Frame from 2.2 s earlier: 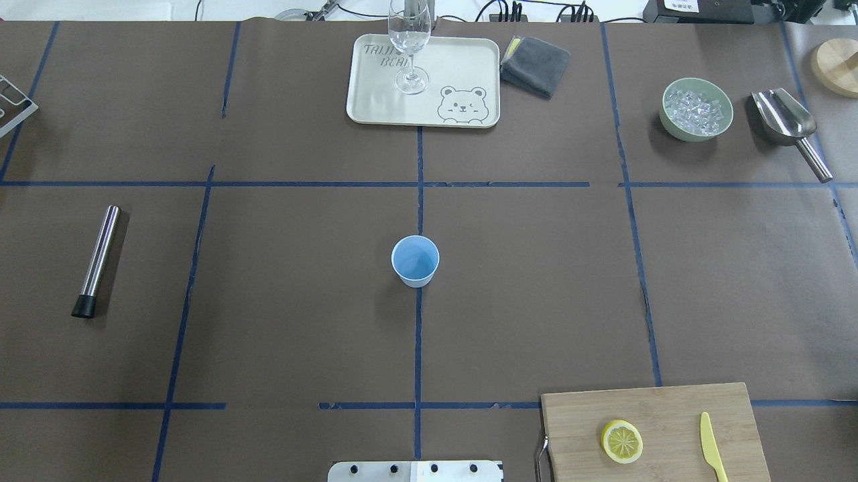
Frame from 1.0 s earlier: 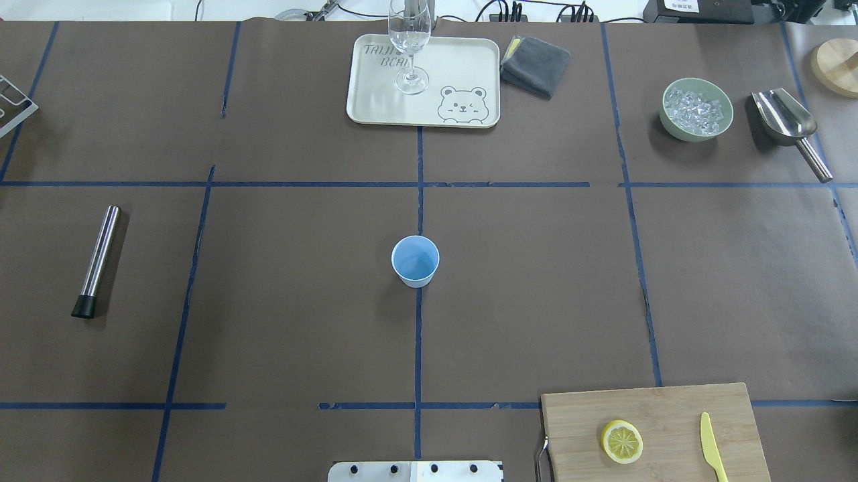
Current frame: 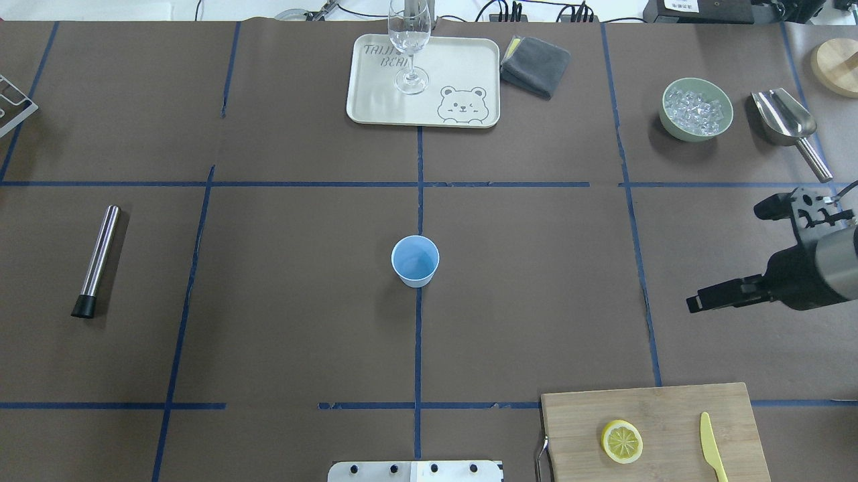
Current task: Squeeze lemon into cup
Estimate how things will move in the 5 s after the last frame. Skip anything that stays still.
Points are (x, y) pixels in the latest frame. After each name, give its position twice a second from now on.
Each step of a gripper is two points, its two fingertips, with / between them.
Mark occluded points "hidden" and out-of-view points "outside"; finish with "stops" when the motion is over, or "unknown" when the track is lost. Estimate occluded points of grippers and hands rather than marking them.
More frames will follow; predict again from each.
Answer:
robot's right gripper: (691, 306)/(736, 300) (626, 378)/(676, 373) (605, 432)/(658, 423) (595, 440)/(650, 436) (592, 438)/(646, 436) (596, 436)/(647, 435) (599, 436)/(644, 435) (600, 435)/(643, 434) stops

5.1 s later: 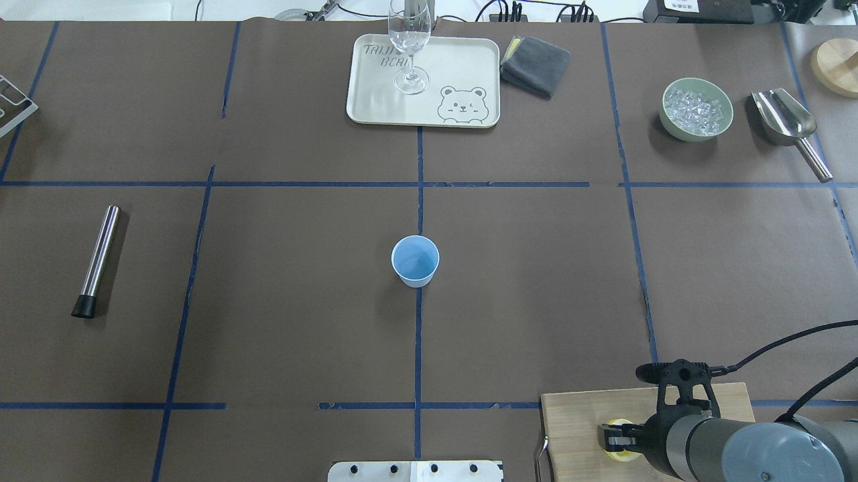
yellow lemon slice: (621, 440) (619, 435) (613, 423) (567, 380) (503, 316) (447, 265) (429, 256) (414, 250) (415, 257) (415, 263) (416, 265)
robot's left gripper: outside outside outside outside outside outside outside outside outside outside (11, 195)/(55, 198)
robot's right gripper: (606, 431)/(640, 431) (610, 429)/(644, 428) (598, 416)/(631, 417) (551, 367)/(583, 371) (486, 297)/(518, 306) (431, 244)/(462, 256) (405, 227)/(436, 239) (404, 235)/(435, 248) (401, 238)/(439, 253) (419, 232)/(463, 249) (527, 224)/(578, 236)

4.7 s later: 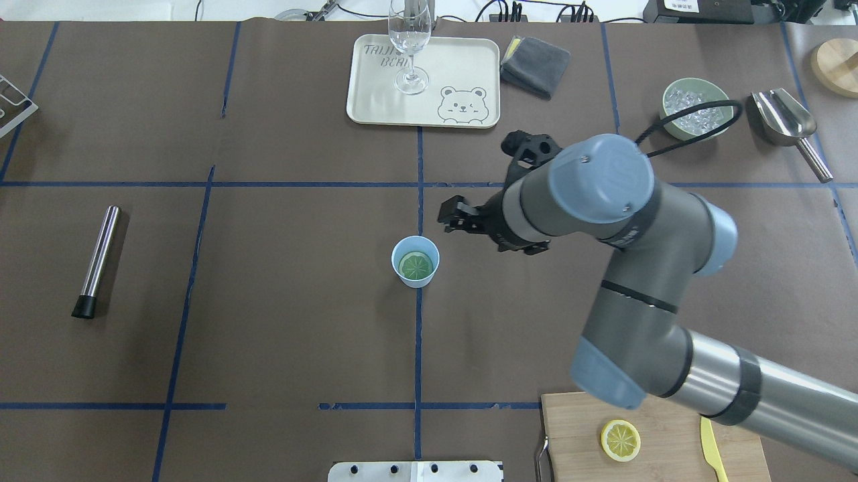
steel muddler with black tip: (97, 262) (97, 262) (97, 262) (97, 262) (100, 262) (127, 255) (200, 232) (293, 202) (371, 193) (401, 203) (411, 209)
robot's left gripper: outside (39, 202)/(83, 204) (78, 224)/(119, 226) (83, 229)/(119, 232) (97, 235)/(128, 237) (111, 232)/(125, 234) (159, 202)/(173, 205) (318, 167)/(332, 174) (383, 157)/(398, 167) (393, 175)/(411, 182) (408, 178)/(426, 185)
robot's right gripper: (450, 229)/(496, 245) (559, 223)/(611, 232) (607, 226)/(658, 231) (608, 227)/(660, 232) (606, 226)/(658, 231) (606, 226)/(657, 231) (606, 225)/(658, 230) (607, 222)/(660, 227) (609, 213)/(661, 219) (618, 209)/(670, 215) (618, 211)/(671, 218)

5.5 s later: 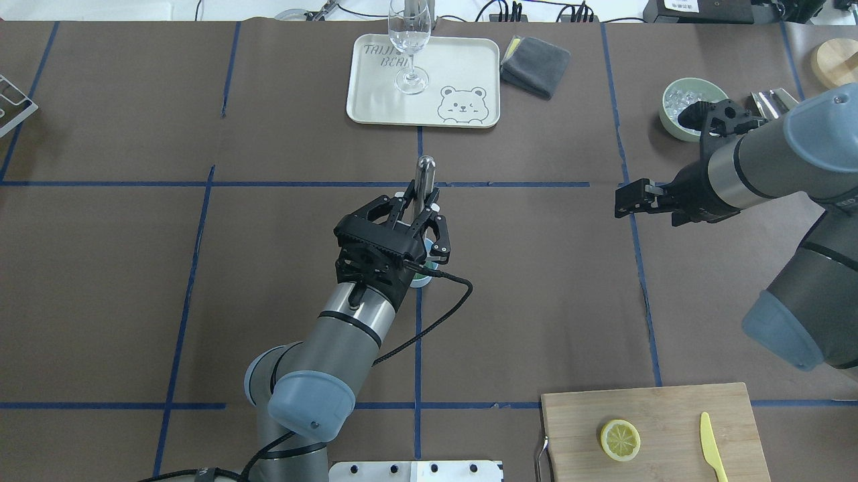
steel muddler with black tip: (421, 216) (427, 223) (428, 228) (428, 229) (431, 219) (428, 198) (400, 179) (328, 170) (197, 191) (111, 252) (85, 274)
robot's left gripper: (416, 185)/(434, 191) (425, 199)/(442, 206) (425, 206)/(442, 213) (424, 208)/(440, 215) (429, 202)/(446, 210) (439, 157)/(459, 167) (422, 153)/(440, 163) (345, 130)/(360, 141) (211, 157)/(226, 165) (120, 222)/(136, 225) (89, 248)/(104, 250)
robot's right gripper: (618, 214)/(670, 221) (618, 214)/(670, 222) (617, 214)/(669, 221) (616, 214)/(668, 221) (614, 213)/(666, 220) (613, 213)/(665, 221) (612, 214)/(664, 222) (612, 214)/(664, 221) (622, 212)/(674, 220) (674, 209)/(728, 216) (709, 215)/(764, 222)

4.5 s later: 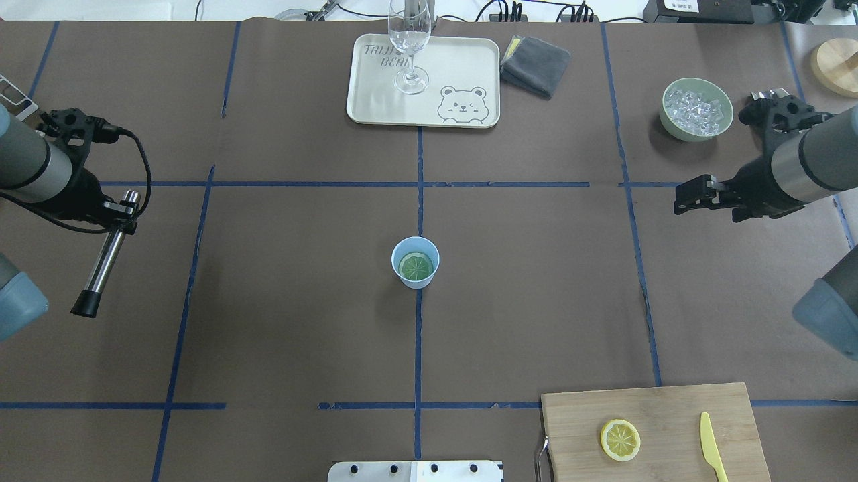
steel muddler with black tip: (107, 254) (84, 275) (85, 278) stops
robot's left gripper: (117, 224)/(134, 227) (89, 249)/(104, 250) (90, 250)/(105, 252) (92, 249)/(108, 251) (68, 232)/(119, 237) outside/(21, 207) outside outside outside outside outside
robot's right gripper: (677, 210)/(731, 216) (710, 215)/(764, 222) (711, 216)/(765, 223) (711, 215)/(765, 222) (714, 214)/(768, 221) (780, 230)/(835, 234) (857, 235)/outside outside outside outside outside

